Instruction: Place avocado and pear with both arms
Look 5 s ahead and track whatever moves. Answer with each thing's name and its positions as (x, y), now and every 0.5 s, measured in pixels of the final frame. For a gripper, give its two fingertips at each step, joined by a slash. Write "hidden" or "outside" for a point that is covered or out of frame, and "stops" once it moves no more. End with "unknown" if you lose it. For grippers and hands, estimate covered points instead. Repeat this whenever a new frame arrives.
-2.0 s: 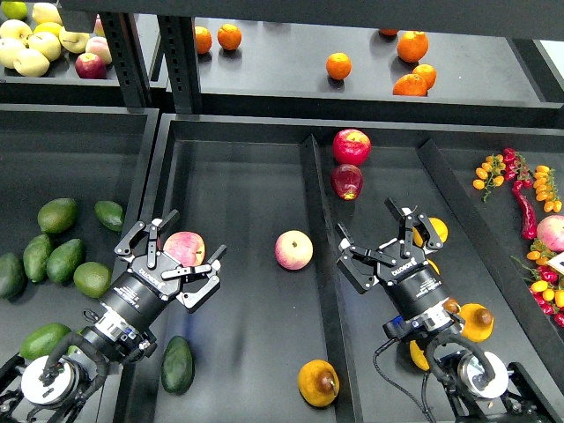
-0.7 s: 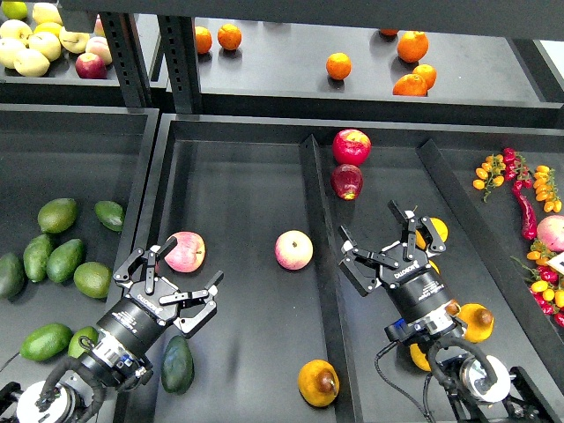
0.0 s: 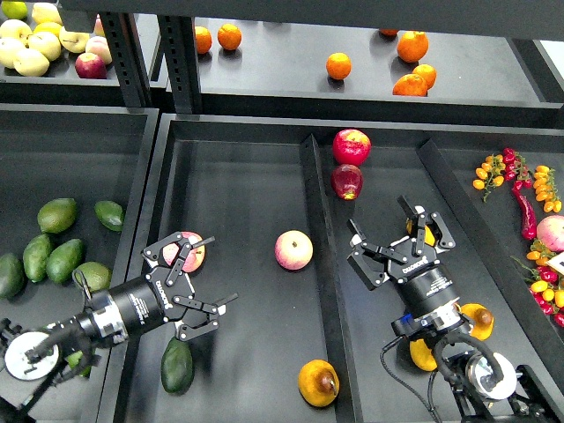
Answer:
dark green avocado: (177, 365) (177, 365) (177, 365) (177, 365) (177, 365) (177, 365) (178, 366) (185, 371) (186, 367) (202, 337) (202, 275)
robot's left gripper: (215, 244)/(234, 296) (219, 239)/(193, 283) (218, 292)/(170, 307) (215, 342)/(165, 346) (229, 345)/(181, 347) (210, 352)/(163, 355) (202, 362)/(155, 366) (202, 366)/(162, 370) (199, 371)/(178, 374) (209, 355)/(198, 357) (190, 245)/(180, 249)
robot's right gripper: (397, 205)/(352, 224) (424, 194)/(378, 207) (433, 172)/(387, 184) (437, 141)/(389, 154) (437, 141)/(389, 154) (437, 143)/(389, 155) (437, 149)/(390, 161) (437, 149)/(390, 161) (438, 150)/(391, 162) (437, 154)/(389, 166) (435, 155)/(388, 168)

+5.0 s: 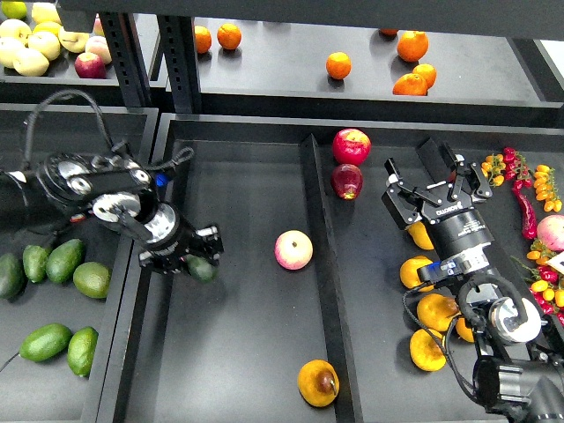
dark green avocado: (198, 265) (139, 223) (79, 249) (81, 255) (99, 246) stops
robot's left gripper: (185, 238)/(175, 243) (75, 200)/(62, 208) (83, 238)/(65, 251) (93, 245)/(59, 267) (107, 224)/(69, 253) (133, 131)/(138, 180) (189, 109)/(223, 158) (159, 149)/(201, 191) (137, 202)/(182, 233) (149, 210)/(193, 242) (174, 220)/(215, 256)
robot's right gripper: (435, 156)/(388, 168) (434, 161)/(387, 173) (430, 171)/(384, 184) (429, 173)/(383, 186) (427, 172)/(381, 187) (438, 189)/(393, 215) (425, 225)/(390, 262) (407, 248)/(395, 296) (367, 280)/(376, 328) (343, 328)/(363, 373) (324, 349)/(345, 389)

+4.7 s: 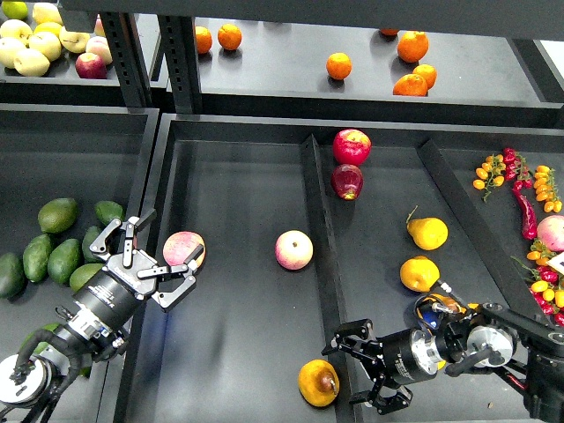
yellow pear with brown top: (318, 382) (318, 382) (316, 381) (307, 375) (371, 337) (406, 330) (399, 349) (396, 360) stops
robot's left gripper: (159, 214)/(202, 248) (174, 220)/(215, 256) (174, 220)/(215, 256) (174, 220)/(214, 256) (174, 224)/(214, 259) (176, 226)/(216, 262) (175, 229)/(215, 265) (175, 230)/(215, 266) (176, 234)/(216, 269) (175, 237)/(215, 273) (173, 242)/(214, 277)
robot's right gripper: (335, 341)/(357, 386) (322, 351)/(341, 388) (320, 366)/(324, 375) (311, 347)/(314, 355) (403, 286)/(404, 295) (418, 334)/(420, 343) (406, 346)/(411, 363) (417, 318)/(430, 365) (496, 237)/(504, 285) (424, 199)/(406, 242) (355, 200)/(322, 233)

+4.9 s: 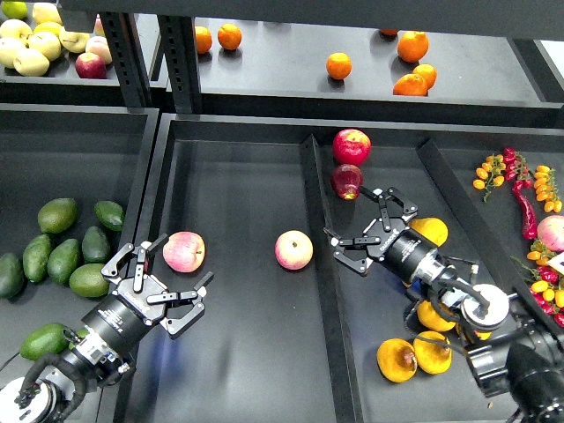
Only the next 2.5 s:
robot's left gripper: (174, 241)/(214, 276) (174, 239)/(215, 275) (181, 214)/(223, 253) (203, 188)/(243, 231) (204, 193)/(244, 235) unknown
robot's right gripper: (363, 196)/(331, 230) (366, 180)/(327, 212) (360, 231)/(319, 263) (375, 213)/(330, 239) (388, 200)/(340, 223) unknown

